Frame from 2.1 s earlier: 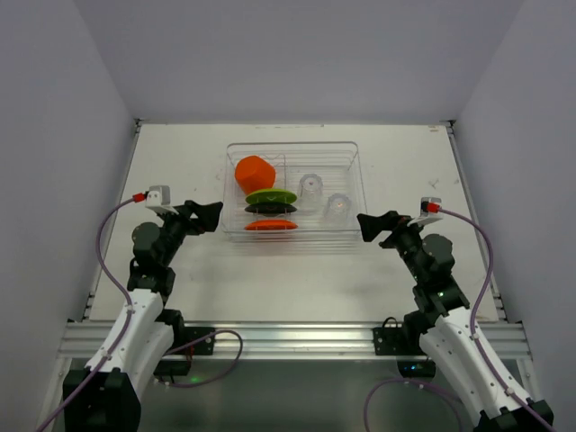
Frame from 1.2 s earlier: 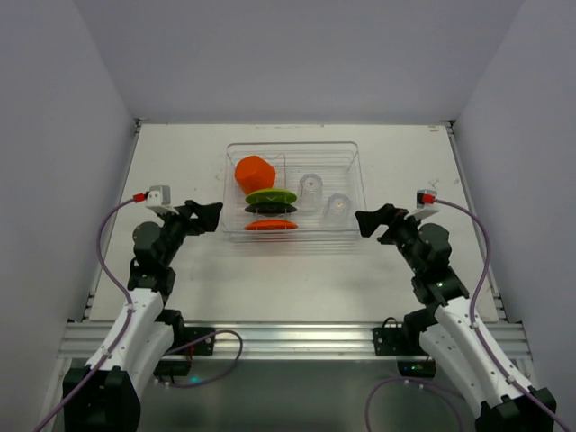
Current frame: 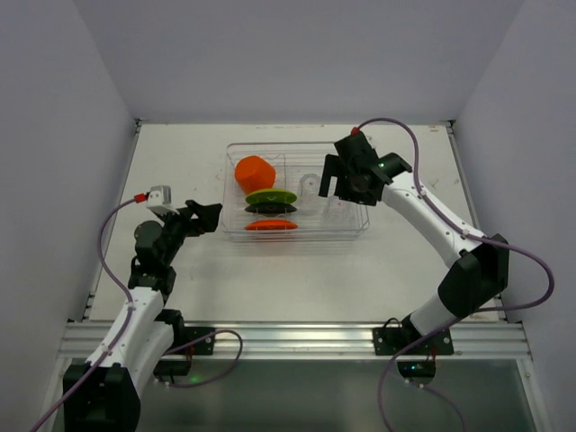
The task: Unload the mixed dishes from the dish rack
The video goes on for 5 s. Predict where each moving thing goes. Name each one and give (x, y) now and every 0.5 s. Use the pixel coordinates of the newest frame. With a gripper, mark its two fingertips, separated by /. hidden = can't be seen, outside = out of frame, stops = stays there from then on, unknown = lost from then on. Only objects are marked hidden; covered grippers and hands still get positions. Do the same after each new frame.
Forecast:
clear drinking glass: (337, 208) (337, 208) (337, 208) (337, 208) (337, 208) (337, 208) (337, 208) (338, 207) (339, 207) (339, 201) (334, 192)
robot's left gripper: (194, 206)/(219, 204) (194, 207)/(219, 204) (194, 207)/(219, 204) (194, 207)/(219, 204) (194, 207)/(219, 204) (194, 207)/(219, 204) (194, 207)/(219, 205) (194, 207)/(219, 205) (194, 207)/(219, 205) (195, 208)/(220, 205) (214, 197)/(234, 199)
robot's right gripper: (324, 194)/(357, 200) (321, 200)/(353, 204) (322, 203)/(353, 206) (324, 200)/(354, 205) (324, 198)/(351, 203) (325, 201)/(350, 206) (326, 204)/(349, 208) (328, 202)/(350, 206) (328, 202)/(350, 205) (330, 195)/(353, 198) (331, 185)/(355, 189)

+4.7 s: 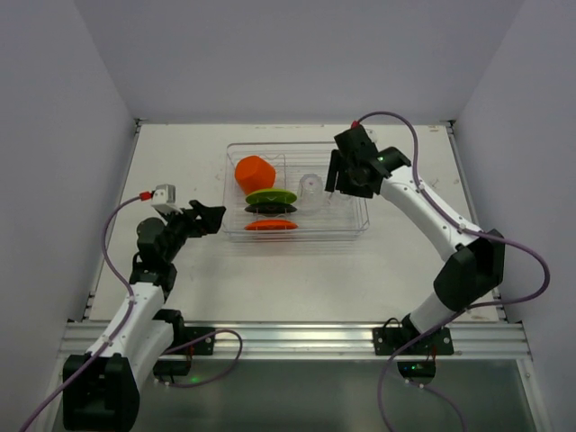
clear drinking glass: (339, 195) (330, 189) (322, 192) (314, 197) (309, 201) (308, 202) (308, 203) (308, 203) (308, 203) (283, 181) (240, 150)
robot's left gripper: (199, 208)/(223, 207) (233, 194)/(247, 200) (269, 192)/(271, 207) (280, 195)/(280, 212) (292, 202)/(289, 217) (293, 210)/(292, 214) (294, 213)/(293, 214) (294, 214)/(294, 215) (296, 213)/(296, 214) (270, 188)/(269, 189) (236, 153)/(236, 154)
robot's right gripper: (332, 189)/(355, 192) (331, 183)/(354, 185) (321, 197)/(338, 192) (319, 201)/(331, 192) (316, 206)/(325, 194) (317, 209)/(325, 196) (317, 210)/(324, 197) (316, 212)/(325, 197) (322, 214)/(334, 195) (344, 203)/(361, 190) (343, 203)/(360, 193)

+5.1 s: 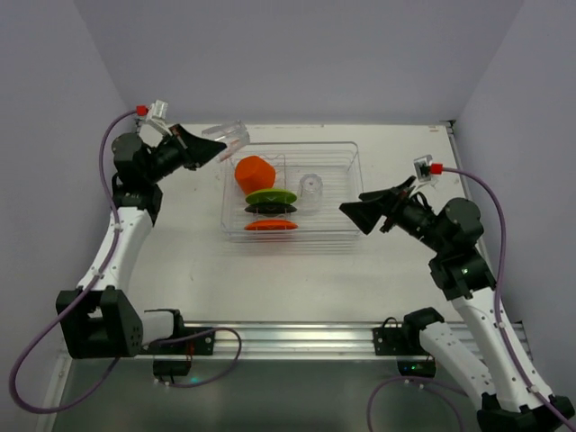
clear drinking glass: (227, 140) (197, 148) (168, 155) (166, 167) (168, 171) stops
robot's left gripper: (223, 143)/(224, 143) (177, 142)/(178, 141) (170, 140)/(171, 140) (175, 164)/(177, 163) (180, 169)/(181, 169) (176, 170)/(184, 169) (164, 170)/(193, 165) (153, 143)/(185, 136) (162, 130)/(195, 120) (179, 166)/(208, 159) (185, 185)/(212, 178)
robot's right gripper: (342, 203)/(359, 194) (336, 201)/(354, 194) (332, 201)/(349, 194) (331, 203)/(348, 195) (331, 203)/(348, 195) (331, 203)/(348, 196) (331, 204)/(348, 196) (330, 202)/(347, 196) (331, 197)/(349, 191) (330, 192)/(352, 190) (319, 187)/(346, 188)

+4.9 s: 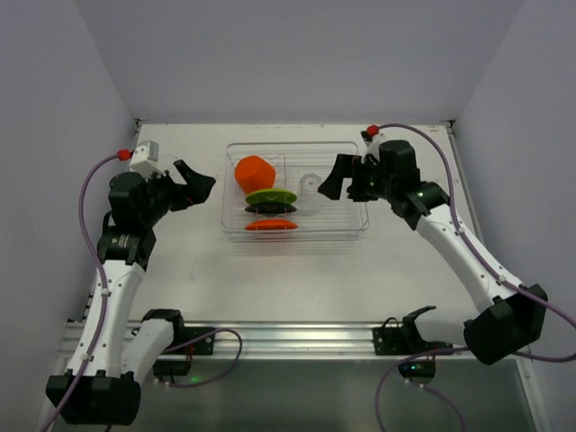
clear drinking glass: (311, 190) (311, 190) (311, 190) (311, 190) (311, 190) (311, 190) (311, 190) (310, 190) (310, 190) (315, 184) (321, 179)
robot's left gripper: (186, 185)/(213, 178) (183, 187)/(210, 181) (183, 188)/(210, 182) (183, 188)/(210, 183) (183, 189)/(211, 183) (183, 189)/(210, 183) (183, 189)/(210, 183) (183, 189)/(210, 183) (183, 191)/(211, 185) (186, 191)/(213, 186) (201, 183)/(225, 184)
robot's right gripper: (320, 188)/(347, 188) (302, 179)/(333, 179) (299, 185)/(330, 182) (297, 186)/(327, 180) (294, 183)/(323, 177) (295, 185)/(325, 180) (299, 183)/(324, 180) (299, 186)/(322, 183) (300, 187)/(321, 184) (306, 181)/(327, 178) (318, 171)/(342, 169)

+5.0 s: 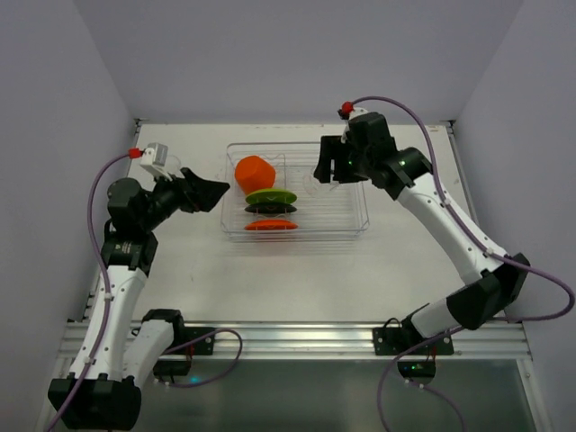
clear drinking glass: (321, 179) (310, 194) (302, 197) (296, 196) (294, 198) (292, 200) (292, 200) (291, 199) (274, 187) (218, 152) (177, 150)
robot's left gripper: (205, 181)/(227, 183) (231, 183)/(240, 194) (261, 195)/(262, 206) (274, 199)/(273, 213) (277, 200)/(274, 212) (280, 204)/(278, 210) (282, 206)/(281, 207) (283, 207)/(283, 208) (268, 193)/(268, 194) (215, 155)/(215, 156) (180, 146)/(180, 146)
robot's right gripper: (317, 173)/(340, 171) (313, 193)/(329, 185) (307, 199)/(317, 186) (304, 198)/(311, 185) (303, 201)/(308, 187) (300, 201)/(306, 188) (300, 203)/(305, 190) (300, 208)/(307, 189) (318, 206)/(326, 185) (326, 201)/(337, 185) (325, 207)/(337, 192)

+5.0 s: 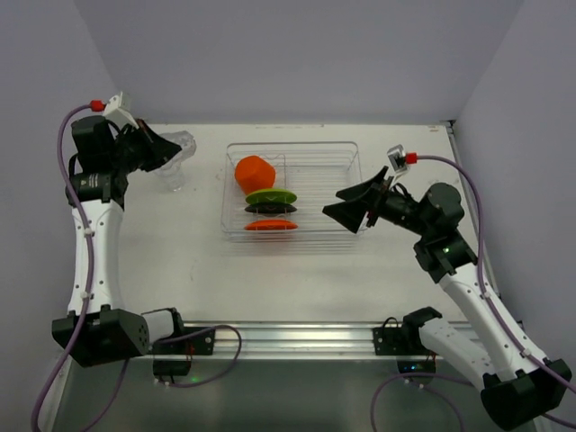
clear drinking glass: (174, 150) (147, 172) (139, 185) (147, 189) (148, 187) (148, 188) (148, 188) (148, 188) (148, 188) (148, 188) hidden
robot's left gripper: (178, 147)/(178, 146) (161, 168)/(162, 168) (152, 184)/(152, 184) (158, 184)/(158, 184) (157, 181)/(158, 181) (155, 183)/(160, 181) (151, 184)/(163, 180) (147, 170)/(160, 165) (141, 160)/(171, 148) (164, 179)/(194, 171) (181, 186)/(209, 183)
robot's right gripper: (324, 207)/(336, 192) (322, 209)/(334, 194) (321, 210)/(333, 196) (321, 212)/(332, 198) (320, 212)/(331, 198) (320, 213)/(331, 199) (320, 213)/(330, 199) (318, 213)/(329, 200) (315, 212)/(326, 201) (304, 210)/(319, 198) (292, 225)/(314, 207)

